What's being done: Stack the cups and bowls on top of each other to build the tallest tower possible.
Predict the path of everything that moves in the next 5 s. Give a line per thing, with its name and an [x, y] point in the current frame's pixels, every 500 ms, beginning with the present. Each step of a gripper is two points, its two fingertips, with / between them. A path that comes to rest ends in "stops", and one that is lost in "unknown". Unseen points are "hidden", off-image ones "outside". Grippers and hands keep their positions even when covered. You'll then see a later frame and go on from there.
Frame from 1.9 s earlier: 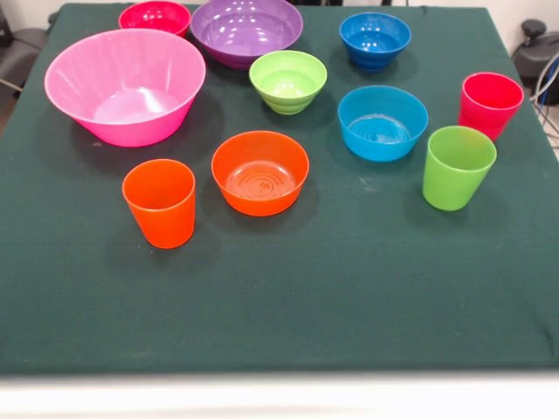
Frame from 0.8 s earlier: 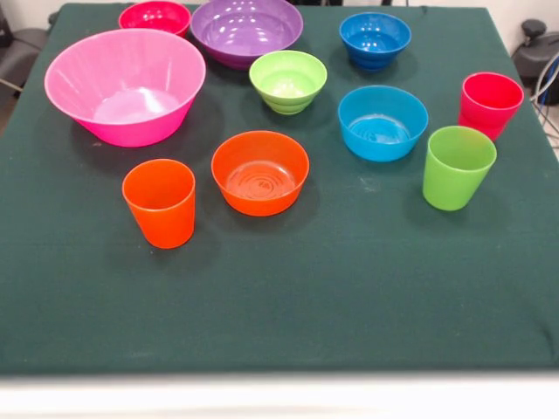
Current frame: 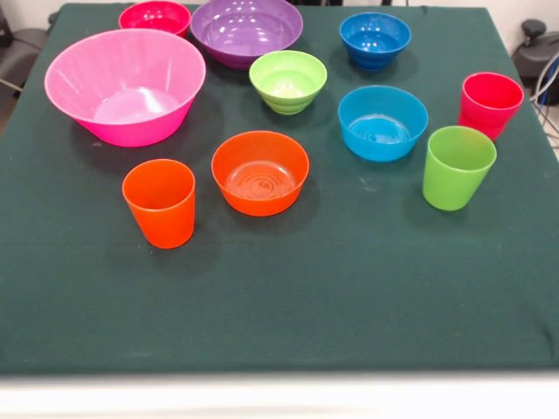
gripper: outside [444, 7]/[407, 2] [396, 56]/[360, 49] [358, 99]/[321, 92] [334, 132]/[298, 126] [336, 166]/[300, 162] [356, 203]/[318, 203] [336, 217]/[298, 219] [305, 225]/[264, 228] [304, 225]/[263, 227] [310, 196]/[272, 199]

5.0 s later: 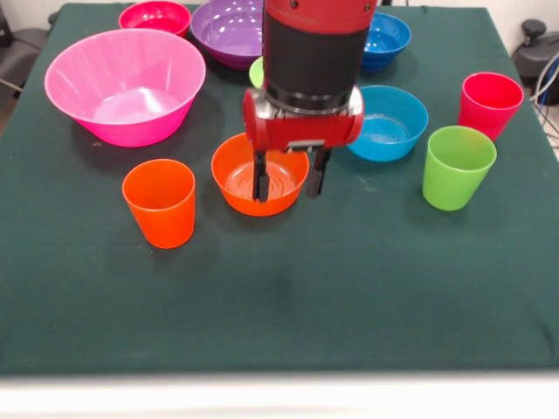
gripper: [309, 202]/[270, 205] [312, 124]/[276, 127] [306, 84]/[272, 88] [302, 65]/[271, 69] [281, 33]/[253, 36] outside outside outside outside outside outside

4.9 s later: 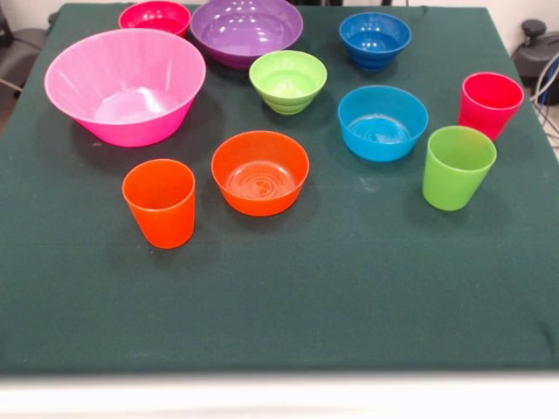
purple bowl: [247, 31] [240, 38] [231, 49] [227, 51] [227, 51] [227, 51] [227, 50] [227, 44] [224, 42] [222, 47] [224, 48]
large pink bowl: [125, 87] [125, 87] [123, 88] [116, 91] [114, 92] stops
small red bowl: [155, 27] [149, 28] [143, 30] [141, 30] [141, 30] [141, 30] [141, 30] [141, 30] [141, 30] stops
small light green bowl: [288, 82] [288, 87] [286, 98] [285, 101] stops
gripper: outside [300, 9]/[277, 7] [301, 27]/[276, 24] [301, 31]/[277, 29] [299, 6]/[273, 2] [300, 1]/outside [307, 19]/[281, 16] [315, 40]/[291, 39] [306, 45]/[282, 44] [298, 41]/[274, 40] [293, 37]/[268, 34]

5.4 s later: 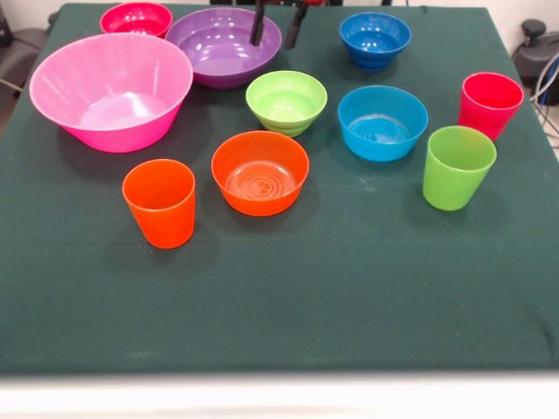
purple bowl: [224, 48] [221, 48] [208, 49] [197, 42] hidden hidden hidden [114, 13] [132, 48] [128, 80] [101, 102]
large pink bowl: [111, 93] [108, 95] [95, 106] [85, 110] [77, 120] stops
gripper: [287, 47]/[263, 45] [284, 60]/[261, 59] [268, 61]/[267, 60] [259, 42]/[259, 42] outside outside outside outside [209, 31]/[209, 31] [208, 69]/[208, 69] [178, 86]/[178, 86]

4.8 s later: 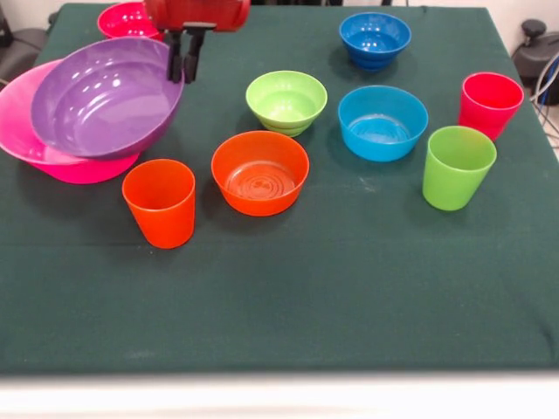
purple bowl: [107, 98] [91, 109] [89, 106] [91, 90] [63, 79] [66, 105] [81, 124] stops
gripper: [188, 81]/[188, 81] [171, 90]/[171, 90] [171, 84]/[171, 84] [176, 68]/[176, 68] [150, 59]/[150, 59] [121, 50]/[86, 48] [114, 43]/[78, 41] [129, 41]/[94, 40] [187, 40]/[155, 42] [242, 44]/[213, 49] [272, 51]/[245, 57]

